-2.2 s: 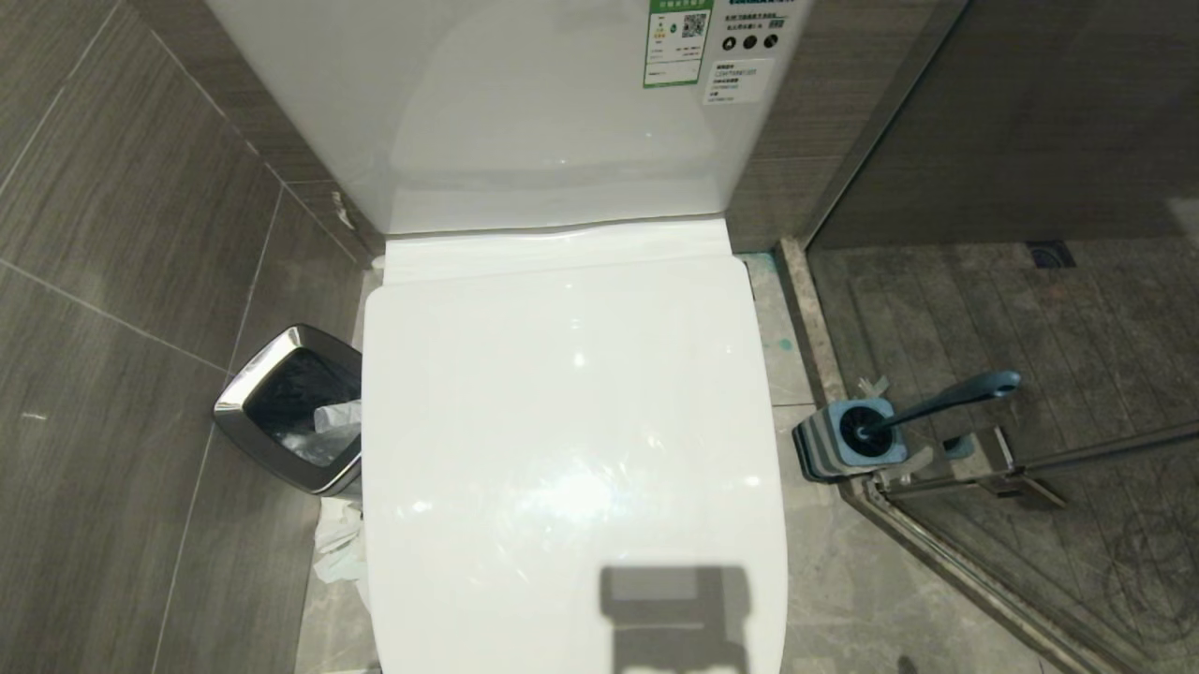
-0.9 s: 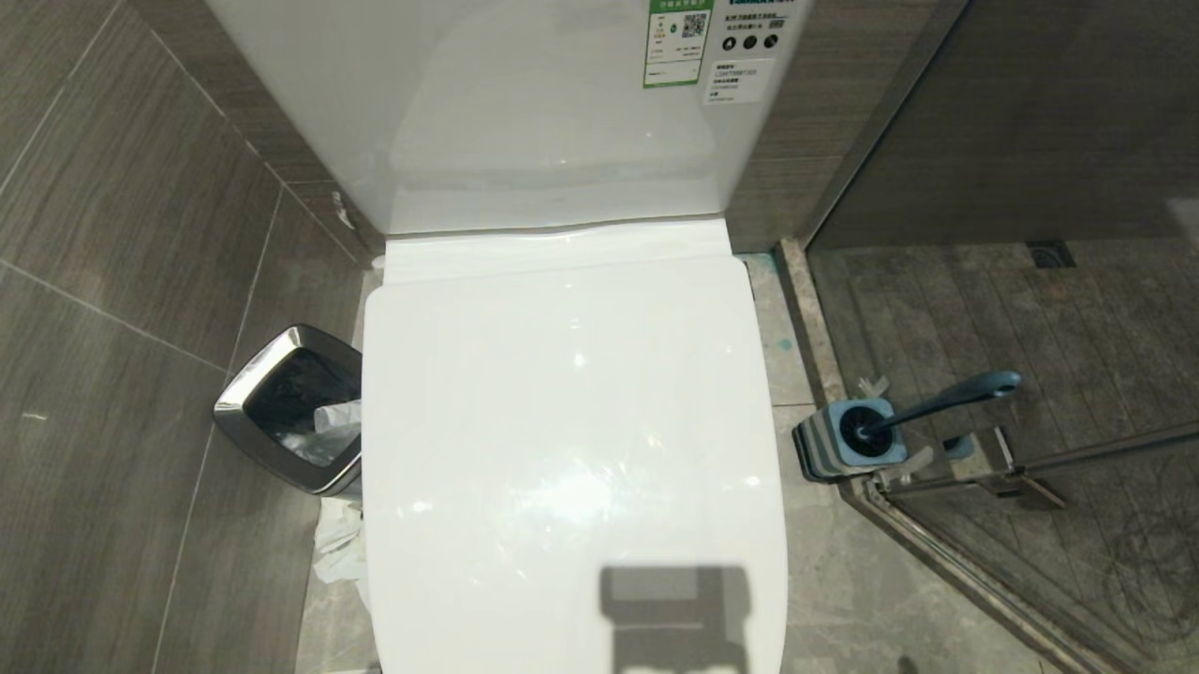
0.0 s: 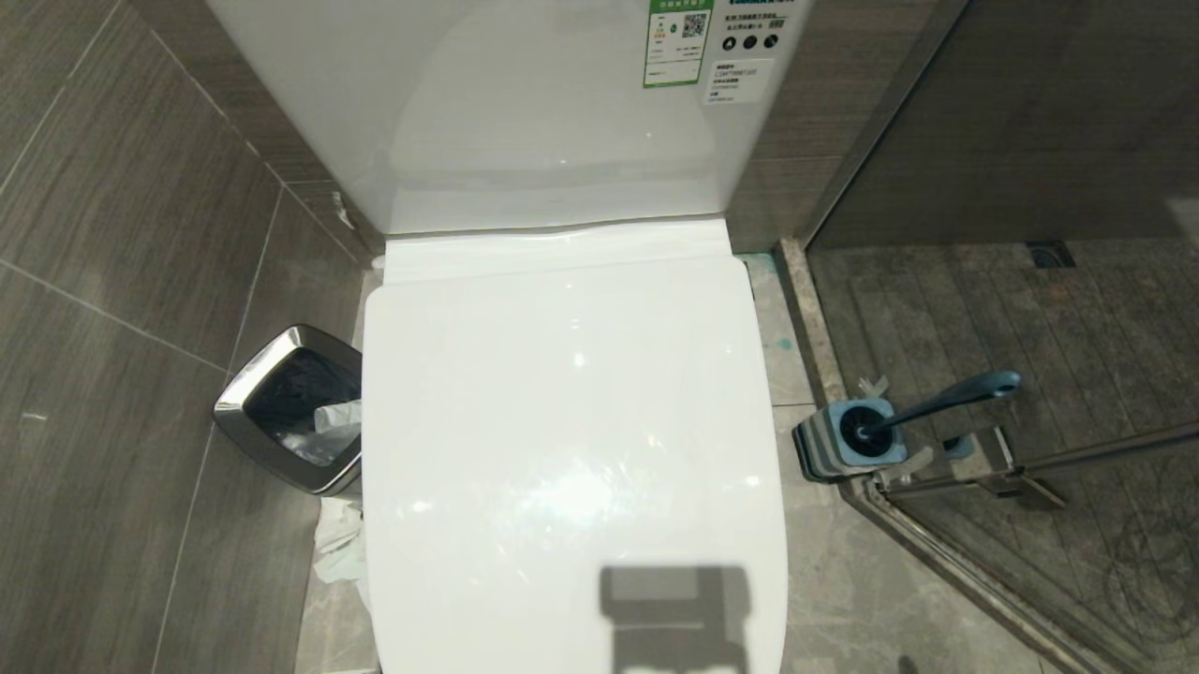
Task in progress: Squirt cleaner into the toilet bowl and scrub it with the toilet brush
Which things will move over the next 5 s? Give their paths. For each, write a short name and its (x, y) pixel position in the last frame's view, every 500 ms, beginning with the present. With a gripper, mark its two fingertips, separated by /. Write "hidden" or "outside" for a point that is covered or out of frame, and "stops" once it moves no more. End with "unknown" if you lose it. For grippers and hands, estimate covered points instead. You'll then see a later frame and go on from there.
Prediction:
robot's left gripper: outside outside outside (196, 349)/(198, 349) (300, 410)/(301, 410) (308, 488)/(308, 487) (312, 535)/(312, 535) (311, 543)/(312, 543) (328, 558)/(324, 559) (347, 593)/(337, 600) (371, 612)/(362, 625)

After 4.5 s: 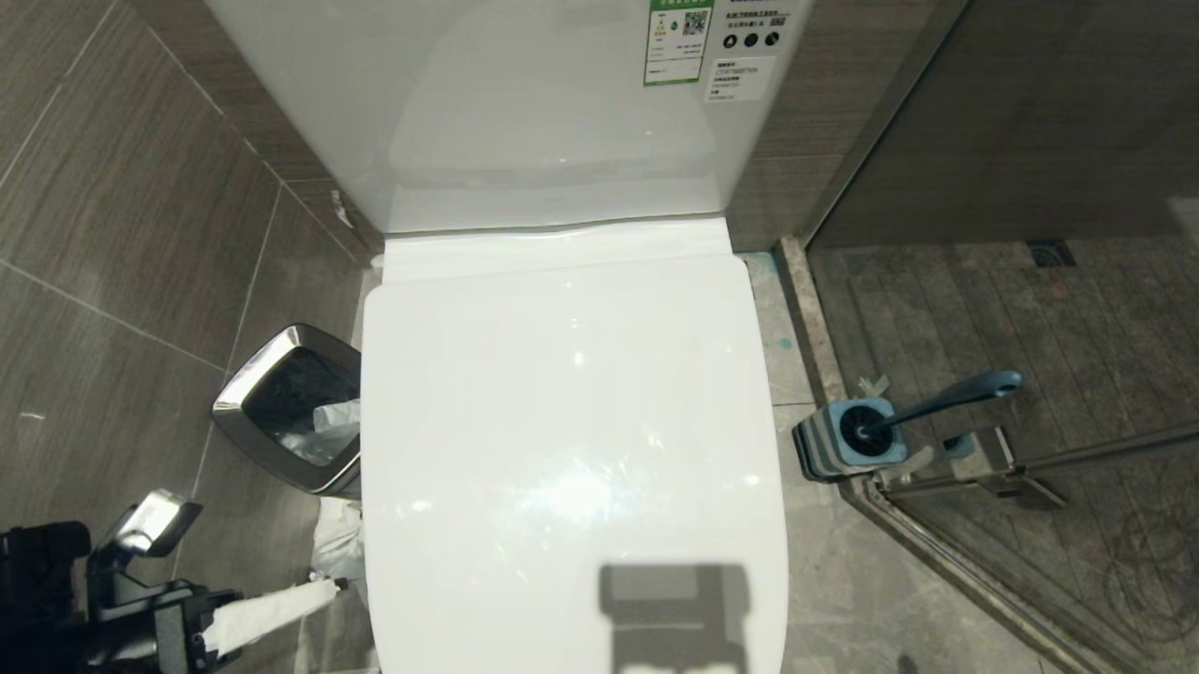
robot's left gripper: (345, 591)/(336, 597) (369, 610)/(359, 624) (382, 624)/(377, 639) (381, 617)/(376, 631) (375, 608)/(370, 621) (378, 614)/(371, 633) (385, 618)/(379, 640) (385, 625)/(382, 645) (381, 626)/(381, 648) (380, 622)/(384, 652) (378, 630)/(383, 658)

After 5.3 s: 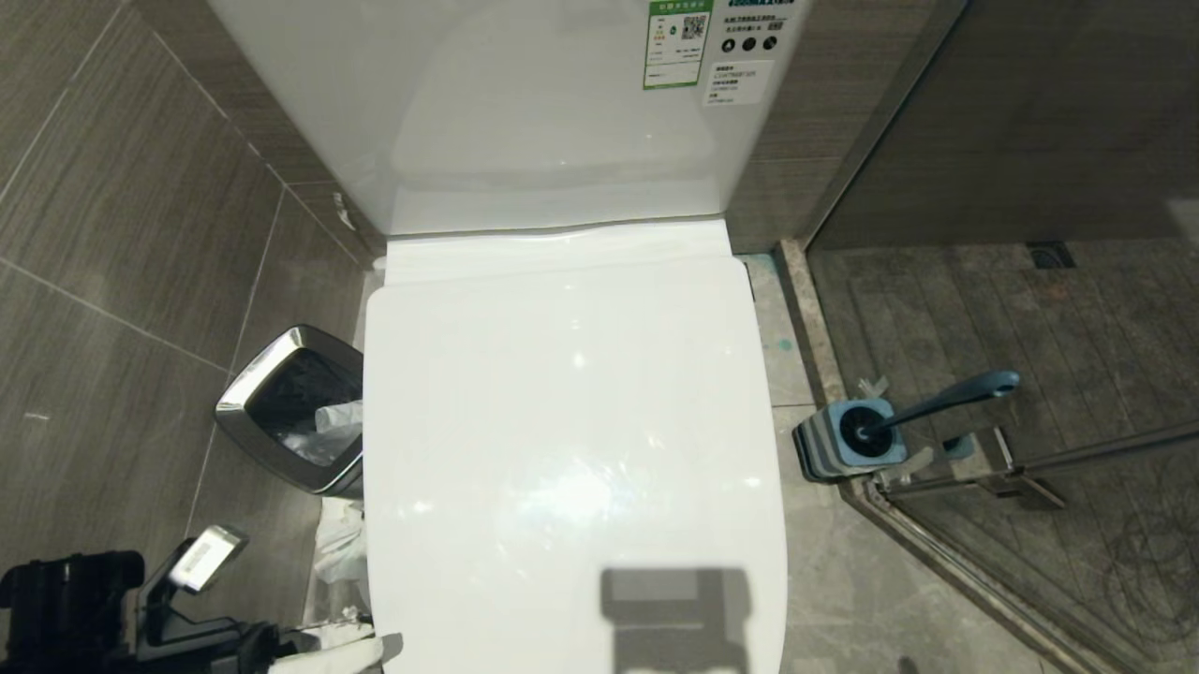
robot's left gripper: (375, 632)/(382, 657) (378, 629)/(385, 659) (367, 612)/(375, 645) (361, 617)/(367, 655) (369, 639)/outside (381, 647)/outside (387, 647)/outside (399, 640)/outside (416, 672)/outside (414, 669)/outside (416, 668)/outside

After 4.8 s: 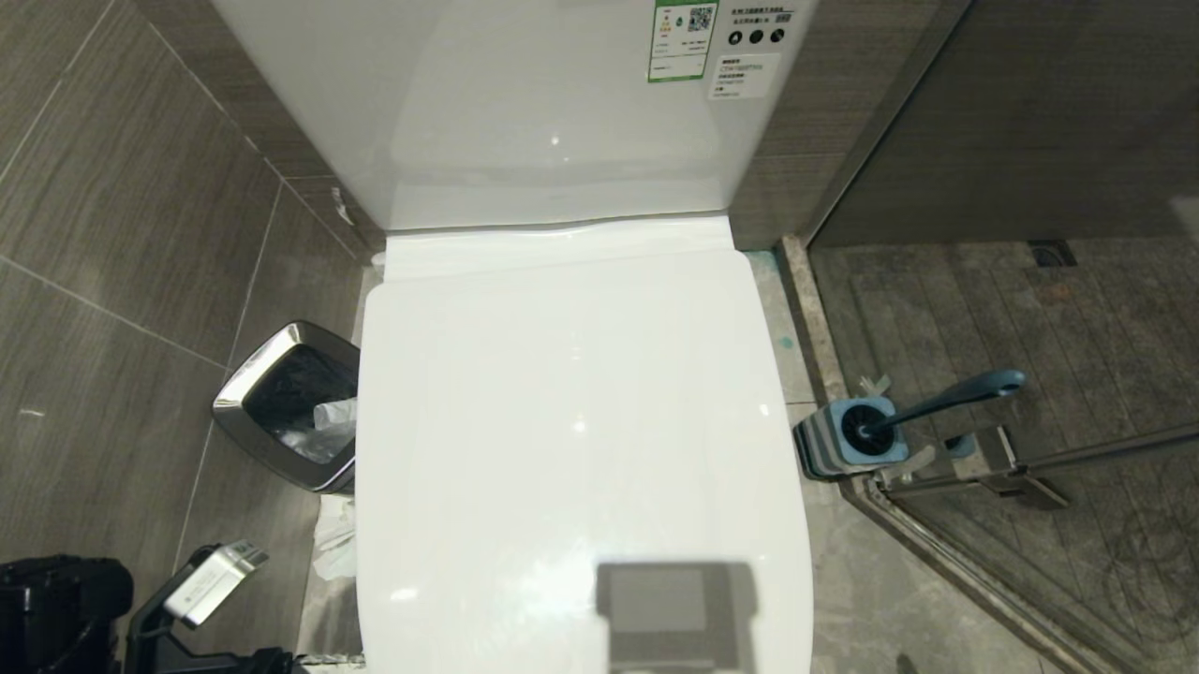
robot's left gripper: (414, 667)/outside (415, 665)/outside (407, 650)/outside (402, 632)/outside stops

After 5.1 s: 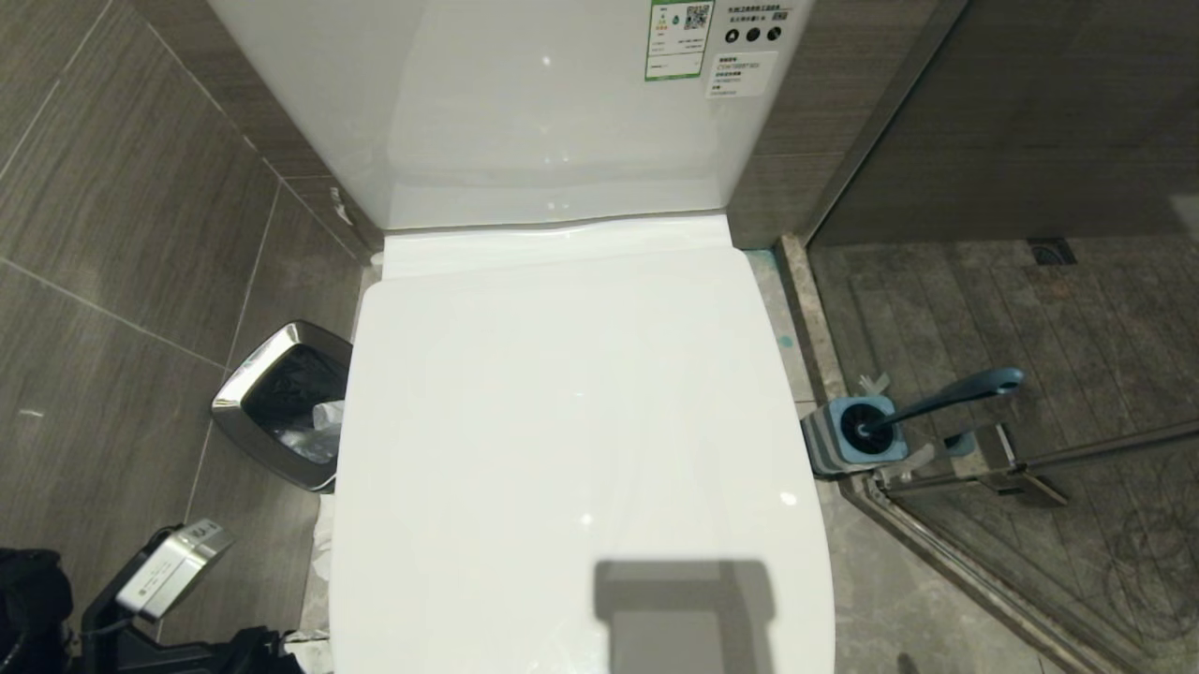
robot's left gripper: (401, 634)/outside (401, 634)/outside (400, 623)/outside (398, 621)/outside (394, 621)/outside (395, 626)/outside (395, 630)/outside (396, 623)/outside (396, 633)/outside (384, 672)/outside outside

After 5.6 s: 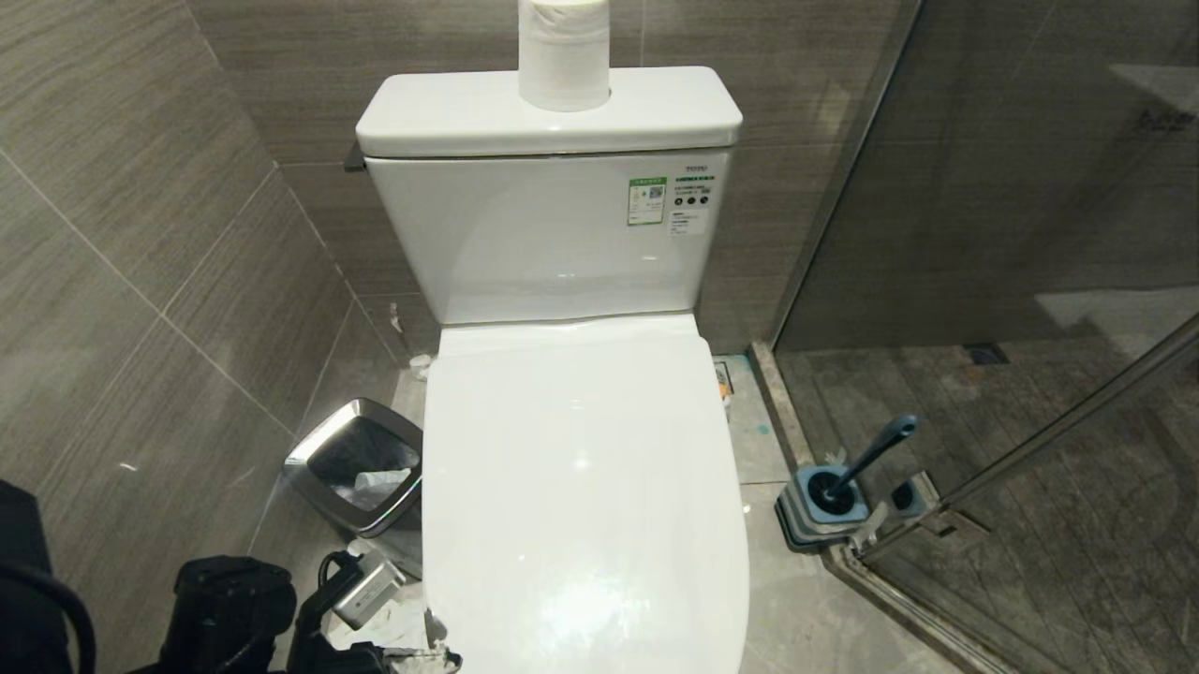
robot's left gripper: (456, 659)/outside (449, 650)/outside (436, 635)/outside (444, 621)/(502, 671) (434, 609)/(497, 650) (408, 611)/(472, 643) (419, 622)/(482, 657) (433, 631)/(496, 670) (433, 623)/(495, 659) (446, 627)/(508, 666) (465, 634)/(526, 672)

